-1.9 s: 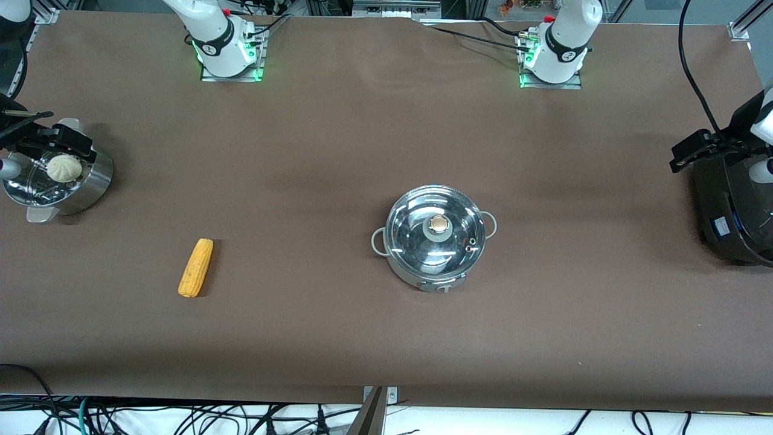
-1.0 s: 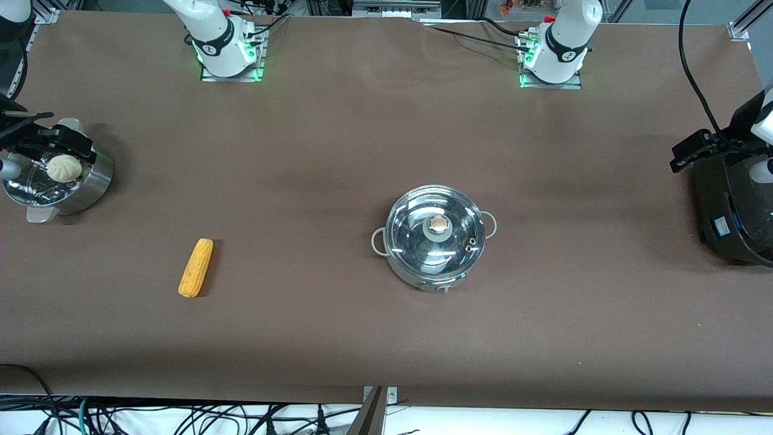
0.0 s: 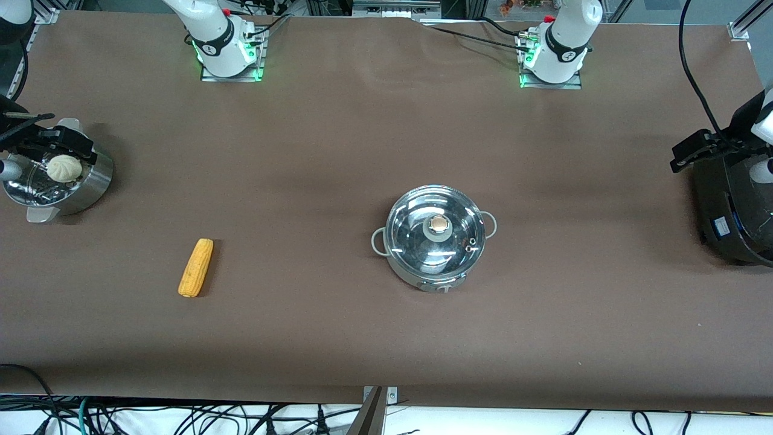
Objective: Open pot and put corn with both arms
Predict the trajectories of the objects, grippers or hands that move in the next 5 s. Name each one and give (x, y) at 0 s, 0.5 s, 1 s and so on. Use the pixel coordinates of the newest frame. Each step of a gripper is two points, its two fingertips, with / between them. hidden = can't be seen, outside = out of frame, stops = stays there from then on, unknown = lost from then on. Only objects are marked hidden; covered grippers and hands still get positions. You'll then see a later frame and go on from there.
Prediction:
robot's left gripper: (674, 167)/(726, 162) (674, 167)/(726, 162) (674, 167)/(726, 162) (675, 167)/(726, 162) (675, 167)/(726, 162) (665, 173)/(715, 168) (646, 174)/(692, 170) (573, 181)/(614, 176) (488, 199)/(529, 191) (438, 221)/(475, 211) (417, 221)/(452, 211)
robot's right gripper: (43, 158)/(92, 160) (43, 158)/(92, 161) (37, 158)/(87, 161) (46, 171)/(94, 174) (89, 208)/(131, 209) (133, 244)/(169, 245) (159, 259)/(192, 260) (171, 262)/(202, 264) (177, 266)/(207, 267) (185, 267)/(206, 267) (189, 268)/(203, 268)

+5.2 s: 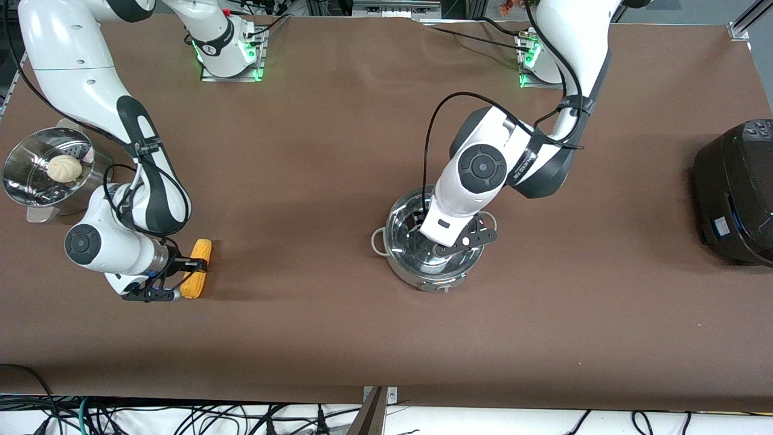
yellow corn cob: (196, 268) (195, 268) (186, 267) (177, 265) (155, 251) (159, 247) (231, 238) (329, 226) (378, 225) (401, 229) (425, 233)
glass pot lid with knob: (436, 230) (436, 230) (436, 230) (436, 230) (458, 230) (533, 234) (568, 234) (580, 232) stops
robot's left gripper: (418, 227)/(453, 217) (422, 231)/(456, 222) (428, 231)/(449, 225) (428, 231)/(447, 226) (451, 226)/(471, 220) (535, 238)/(556, 236) (609, 221)/(630, 222) (591, 225)/(609, 226) (581, 233)/(597, 234) (583, 236)/(613, 237) (626, 214)/(664, 215)
robot's right gripper: (189, 268)/(203, 268) (189, 268)/(203, 268) (187, 269)/(202, 270) (175, 268)/(186, 268) (150, 249)/(160, 249) (148, 246)/(158, 246) (230, 242)/(241, 241) (335, 227)/(346, 225) (400, 216)/(411, 214) (422, 227)/(431, 226) (423, 233)/(436, 232)

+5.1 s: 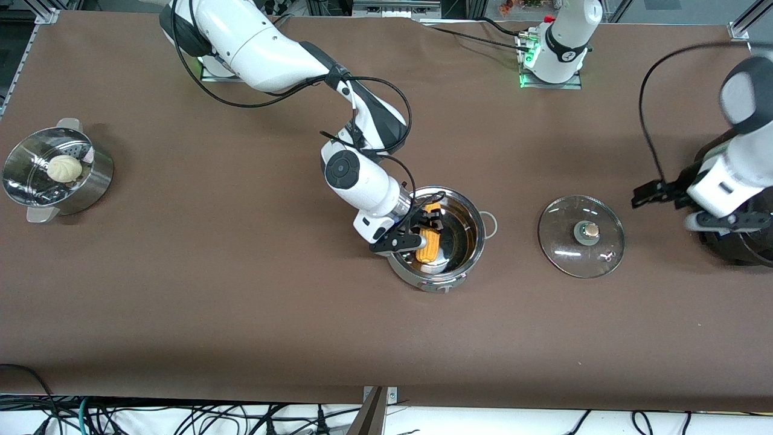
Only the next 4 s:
robot's left gripper: (634, 205)/(674, 206) (677, 162)/(725, 160) (690, 160)/(740, 159) (669, 152)/(719, 152) (672, 152)/(722, 151) (671, 151)/(721, 151) (671, 149)/(722, 148) (677, 148)/(728, 147) (677, 148)/(728, 147)
robot's right gripper: (421, 234)/(438, 231) (407, 228)/(440, 222) (292, 236)/(334, 234) (186, 236)/(233, 242) (98, 231)/(149, 236) (63, 186)/(108, 193) (51, 166)/(100, 172) (47, 145)/(97, 147) (52, 157)/(101, 157)

